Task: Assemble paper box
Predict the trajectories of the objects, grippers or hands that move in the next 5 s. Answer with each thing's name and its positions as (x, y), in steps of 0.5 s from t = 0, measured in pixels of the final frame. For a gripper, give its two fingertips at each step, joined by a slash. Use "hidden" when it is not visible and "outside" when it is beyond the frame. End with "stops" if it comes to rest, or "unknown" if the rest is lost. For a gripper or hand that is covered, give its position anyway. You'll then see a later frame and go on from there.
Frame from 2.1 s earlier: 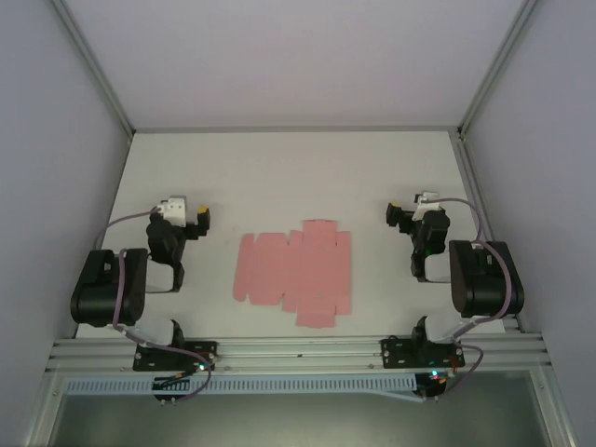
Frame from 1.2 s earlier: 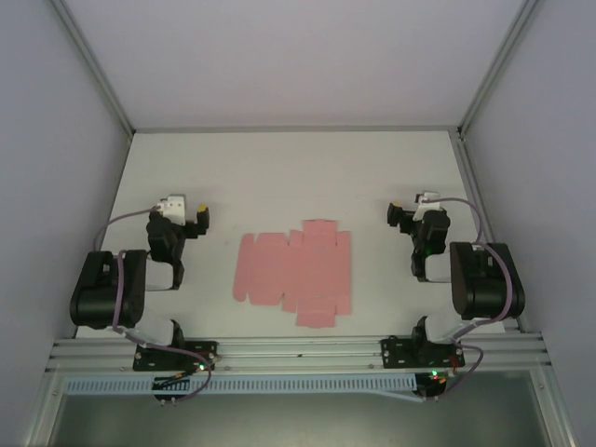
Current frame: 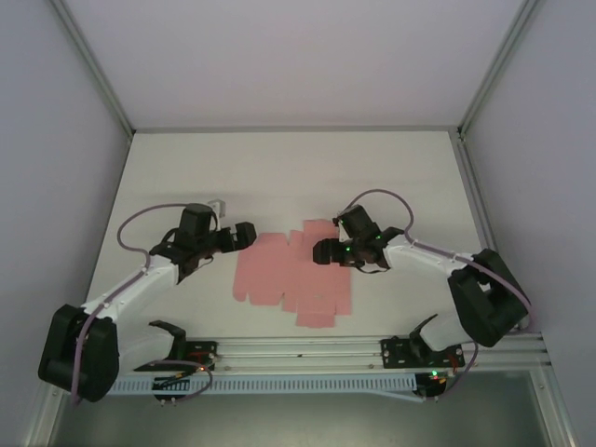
pink paper box: (298, 270) (298, 264) (298, 259) (300, 257) (301, 250) (305, 220) (308, 187) (306, 179) (308, 181) (317, 193) (314, 212)
robot's left gripper: (226, 234)/(253, 228) (233, 247)/(259, 241) (249, 254)/(268, 248) (257, 237)/(269, 237) (272, 232)/(273, 232) (275, 204)/(275, 204) (259, 180)/(259, 180) (253, 180)/(253, 181) (249, 175)/(253, 179) (221, 191)/(251, 192) (212, 198)/(245, 196)
robot's right gripper: (315, 254)/(335, 255) (318, 252)/(338, 254) (319, 250)/(338, 252) (320, 251)/(339, 253) (321, 253)/(342, 254) (333, 219)/(360, 217) (364, 197)/(390, 194) (348, 193)/(358, 189) (355, 192)/(355, 192) (355, 203)/(356, 203) (350, 207)/(350, 207)

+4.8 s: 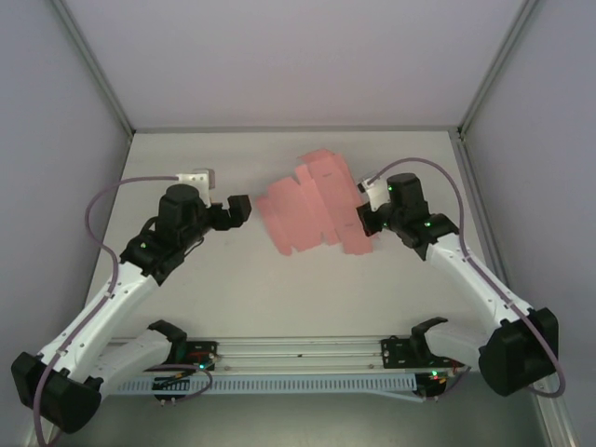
pink paper box: (316, 205) (311, 223) (308, 234) (305, 233) (296, 231) (286, 227) (284, 224) (285, 225) (288, 218) (284, 219) (282, 220)
robot's left gripper: (212, 198)/(245, 195) (215, 201)/(248, 199) (230, 192)/(261, 189) (241, 188)/(269, 187) (253, 194)/(279, 199) (259, 183)/(285, 186) (253, 185)/(281, 185) (224, 188)/(255, 186) (196, 222)/(224, 213) (225, 205)/(247, 202) (246, 208)/(268, 211)
robot's right gripper: (358, 206)/(358, 205) (340, 203)/(340, 203) (327, 197)/(327, 196) (320, 196)/(320, 196) (315, 196)/(315, 196) (311, 193)/(311, 193) (309, 192)/(309, 192) (309, 193)/(309, 193) (317, 189)/(317, 189) (315, 191)/(315, 191) (311, 193)/(311, 193)

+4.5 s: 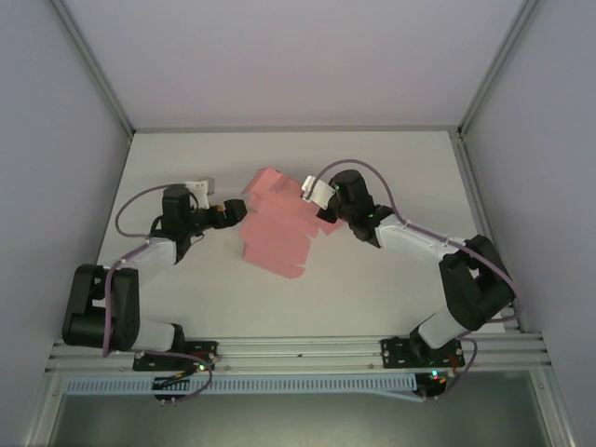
pink paper box: (284, 219) (282, 220) (280, 222) (278, 224) (284, 227) (289, 231) (292, 234) (293, 236) (295, 239) (300, 244) (305, 248)
robot's left gripper: (225, 205)/(247, 202) (246, 208)/(267, 211) (244, 205)/(273, 209) (233, 203)/(264, 206) (223, 198)/(256, 199) (196, 198)/(229, 193) (185, 208)/(215, 197) (193, 219)/(221, 209) (234, 218)/(257, 220) (248, 219)/(268, 225) (253, 220)/(274, 228)
robot's right gripper: (315, 191)/(315, 191) (311, 193)/(311, 193) (309, 198)/(309, 197) (308, 199)/(308, 199) (312, 196)/(312, 196) (310, 198)/(310, 197) (304, 203)/(304, 202) (302, 204)/(302, 204) (302, 204)/(302, 203) (304, 206)/(304, 206) (307, 207)/(307, 207)

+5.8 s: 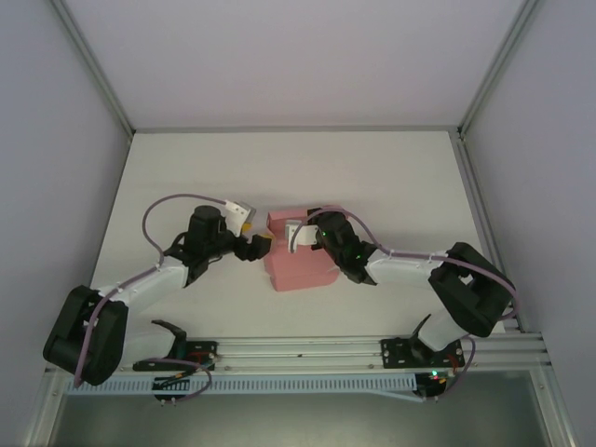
robot's left gripper: (253, 224)/(273, 236) (254, 227)/(271, 237) (258, 225)/(275, 234) (262, 226)/(280, 236) (261, 228)/(280, 238) (263, 231)/(281, 242) (273, 227)/(280, 230) (274, 219)/(278, 220) (273, 223)/(277, 224) (277, 218)/(277, 218) (277, 216)/(277, 216)
robot's right gripper: (307, 211)/(307, 210) (306, 213)/(306, 213) (304, 216)/(304, 216) (308, 220)/(308, 220) (309, 219)/(309, 219) (310, 223)/(310, 223) (310, 224)/(310, 224) (308, 224)/(308, 224) (308, 224)/(308, 223) (308, 221)/(308, 221) (302, 236)/(312, 209)

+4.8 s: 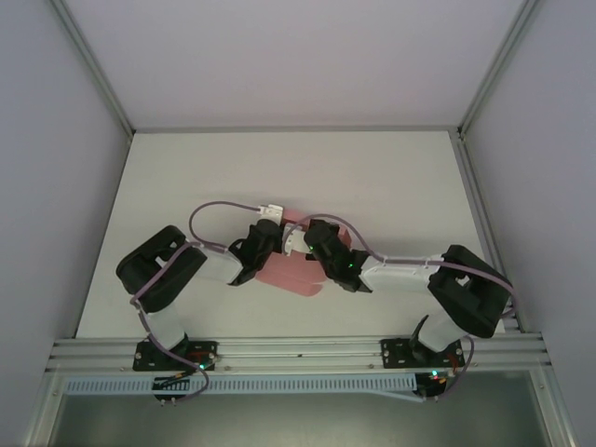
pink paper box: (299, 251) (300, 258) (301, 263) (301, 264) (300, 262) (302, 252) (296, 226) (292, 224) (294, 231) stops
robot's left gripper: (279, 221)/(279, 221) (287, 216)/(287, 216) (295, 226)/(296, 227) (292, 227)/(298, 232) (292, 228)/(297, 232) (289, 219)/(289, 220) (270, 196)/(271, 196) (266, 194)/(266, 194) (272, 198)/(273, 198) (267, 201)/(268, 201) (266, 200)/(267, 200)
robot's right gripper: (309, 224)/(310, 221) (308, 213)/(335, 180) (318, 196)/(348, 179) (303, 223)/(328, 212) (301, 224)/(325, 214) (309, 215)/(336, 203) (335, 189)/(369, 179) (345, 206)/(376, 200) (343, 187)/(374, 183) (334, 192)/(361, 186) (340, 192)/(368, 186)

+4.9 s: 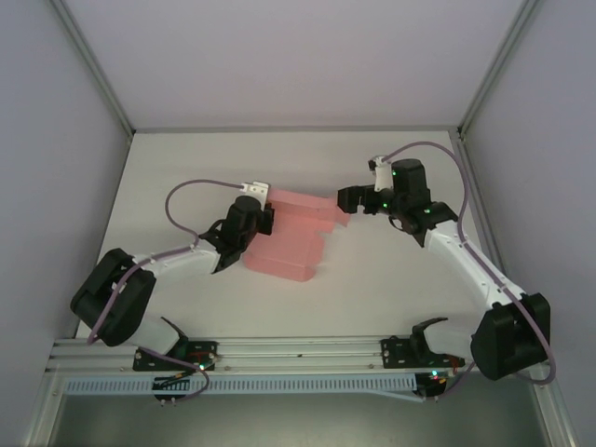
pink paper box: (292, 232) (292, 230) (292, 224) (291, 219) (289, 218) (286, 219) (281, 222) (277, 224) (277, 227) (282, 223) (287, 219)
robot's left gripper: (266, 201)/(267, 201) (267, 200)/(267, 200) (266, 195)/(267, 195) (260, 192)/(260, 192) (261, 192)/(261, 192) (259, 194)/(259, 194) (251, 195)/(252, 195) (254, 196)/(255, 196) (256, 198)/(257, 198) stops
robot's right gripper: (339, 193)/(367, 188) (328, 206)/(352, 200) (318, 208)/(343, 202) (343, 221)/(372, 217) (326, 193)/(355, 188) (315, 199)/(344, 192) (369, 190)/(401, 190) (323, 204)/(338, 196) (306, 211)/(316, 202) (299, 197)/(307, 192) (311, 181)/(312, 180)

